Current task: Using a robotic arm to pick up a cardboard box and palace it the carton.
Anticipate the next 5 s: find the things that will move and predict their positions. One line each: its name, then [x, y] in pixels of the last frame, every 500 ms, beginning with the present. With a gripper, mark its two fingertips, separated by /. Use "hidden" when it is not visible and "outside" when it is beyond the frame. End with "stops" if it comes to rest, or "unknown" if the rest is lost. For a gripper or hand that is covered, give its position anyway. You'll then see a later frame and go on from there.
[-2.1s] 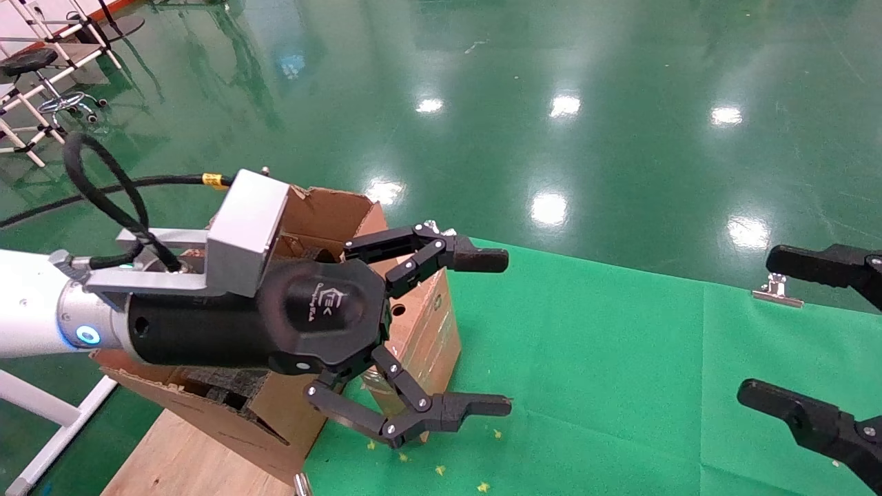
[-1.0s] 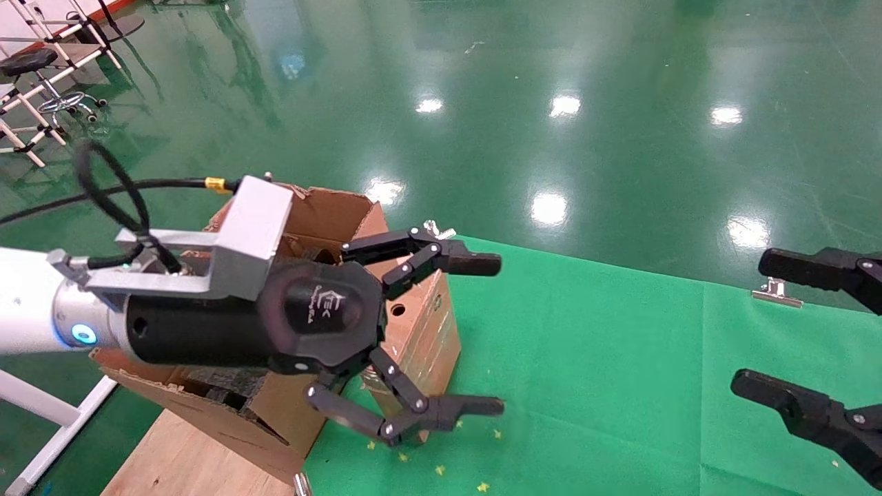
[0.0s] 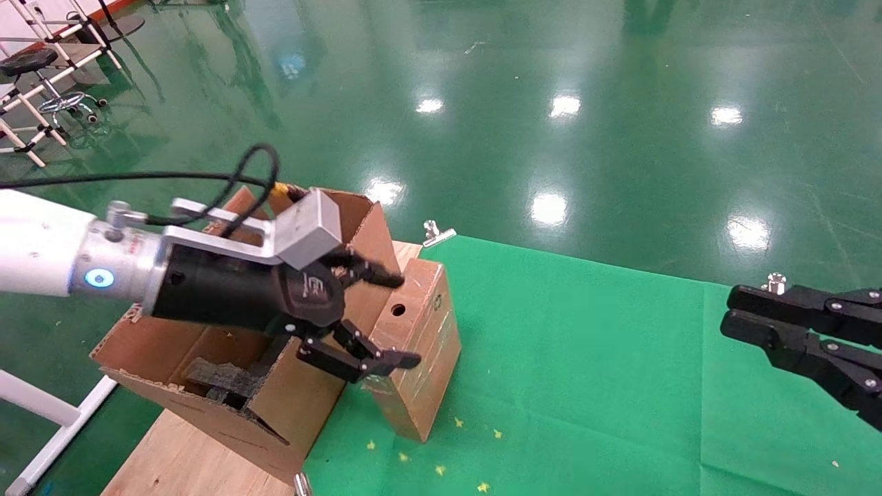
small taped cardboard box: [409, 347] [409, 347] [409, 347] [409, 347] [411, 349] [399, 342] [326, 289] [253, 237] [192, 204] [191, 242] [197, 270]
robot's left gripper: [415, 350]/[406, 285] [422, 323]/[398, 279] [424, 340]/[395, 301] [424, 348]/[395, 309] [424, 345]/[399, 312] [421, 337]/[408, 320] [417, 244]/[409, 235] [281, 114]/[273, 109] [191, 175]/[183, 172] [184, 216]/[177, 213] [180, 243]/[173, 240]
robot's right gripper: [874, 365]/[881, 332] [874, 351]/[876, 343] [874, 350]/[876, 344] [874, 352]/[877, 341] [875, 371]/outside outside outside stops

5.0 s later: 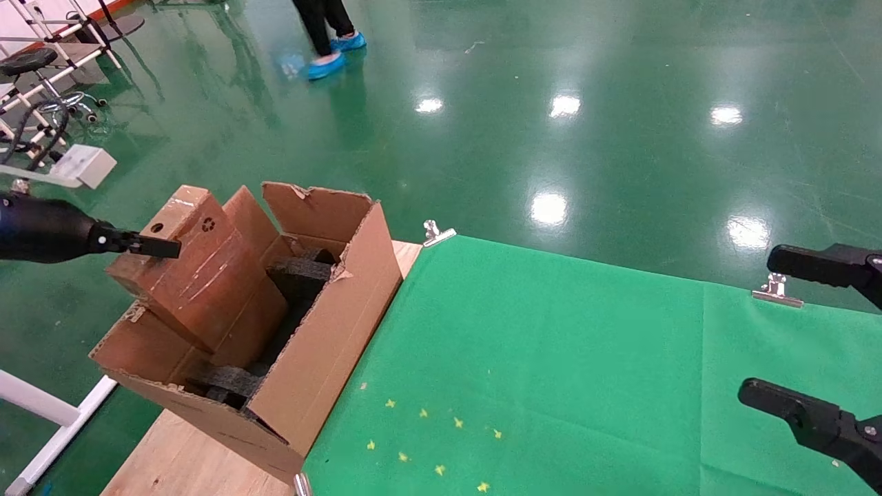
small taped cardboard box: [197, 270] [194, 278] [209, 295] [221, 310] [232, 325] [235, 331] [238, 333] [245, 338] [265, 360] stops
robot's left gripper: [180, 243]/[173, 240] [178, 255]/[171, 252] [196, 273]/[189, 271] [209, 289]/[204, 287] [221, 307]/[215, 305] [227, 319]/[221, 317] [230, 322]/[222, 320] [233, 313]/[214, 307] [246, 262]/[214, 254] [296, 186]/[266, 185] [326, 174]/[304, 177]

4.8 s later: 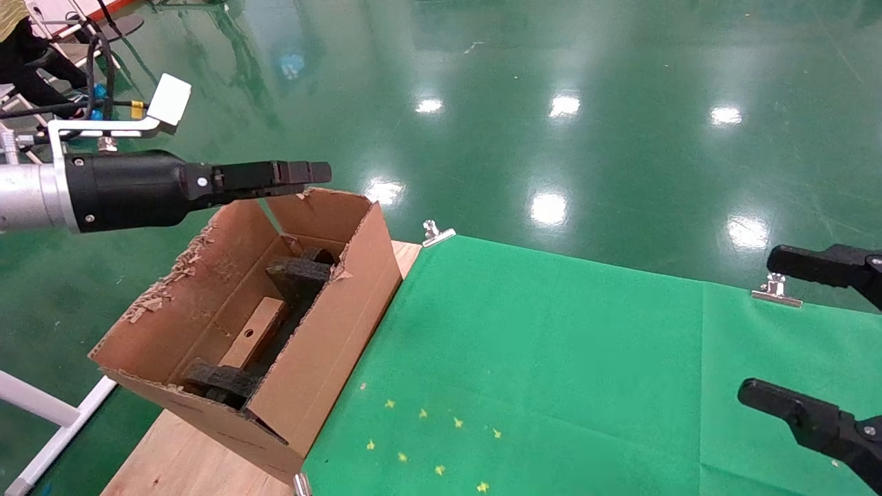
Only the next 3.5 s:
robot's left gripper: [318, 173]/[295, 177] [343, 178]/[321, 174] [387, 201]/[368, 175] [433, 247]/[419, 194] [480, 329]/[474, 237] [507, 409]/[508, 281] [504, 399]/[505, 275] [503, 394]/[503, 273]

